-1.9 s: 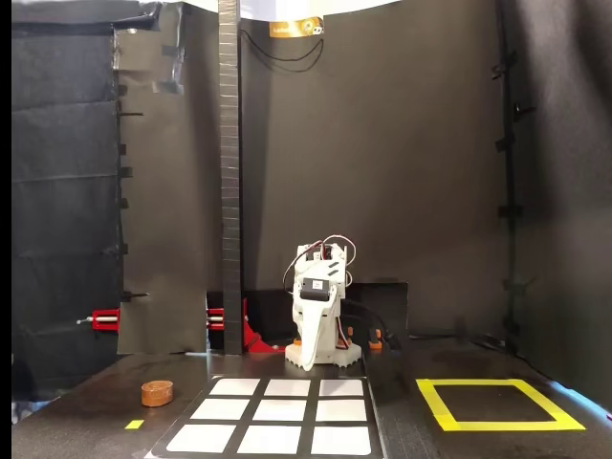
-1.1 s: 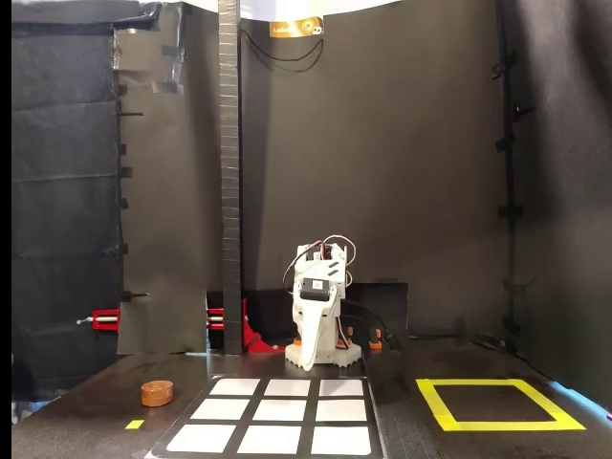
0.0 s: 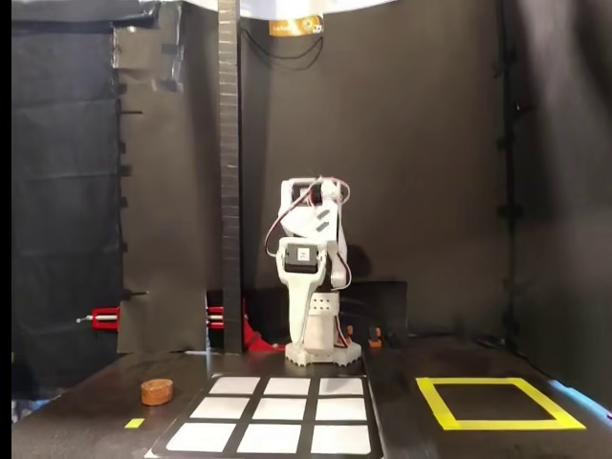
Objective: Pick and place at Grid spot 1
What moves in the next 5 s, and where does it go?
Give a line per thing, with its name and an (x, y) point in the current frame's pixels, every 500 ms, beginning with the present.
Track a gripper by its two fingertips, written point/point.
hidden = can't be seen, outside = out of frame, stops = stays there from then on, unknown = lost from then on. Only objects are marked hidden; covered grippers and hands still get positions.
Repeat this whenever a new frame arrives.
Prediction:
brown round puck: (157, 393) (157, 393) (157, 393) (157, 393) (157, 393) (157, 393) (157, 393) (151, 392) (168, 343) (201, 327) (270, 331)
gripper: (280, 345)/(280, 345) (266, 340)/(266, 340) (206, 334)/(206, 334) (139, 327)/(139, 327) (133, 338)/(153, 350) (128, 370)/(153, 386) (127, 405)/(151, 423) (130, 408)/(143, 418) (145, 352)/(159, 360) (171, 332)/(184, 338) (254, 345)/(257, 355)

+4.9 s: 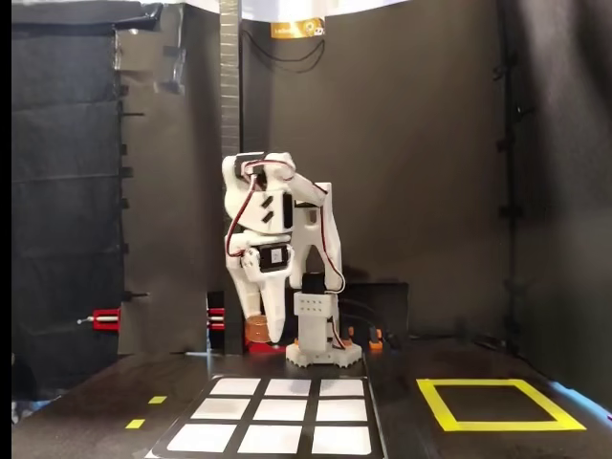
brown round puck: (260, 329) (310, 339) (337, 384) (335, 429) stops
gripper: (239, 343)/(246, 352) (292, 354)/(288, 362) (314, 405)/(313, 419) (311, 453)/outside (311, 447)/outside (300, 359)/(294, 380) (300, 337)/(299, 340) (287, 302)/(287, 302) (301, 315)/(301, 315) (303, 353)/(303, 353) (301, 356)/(301, 356)

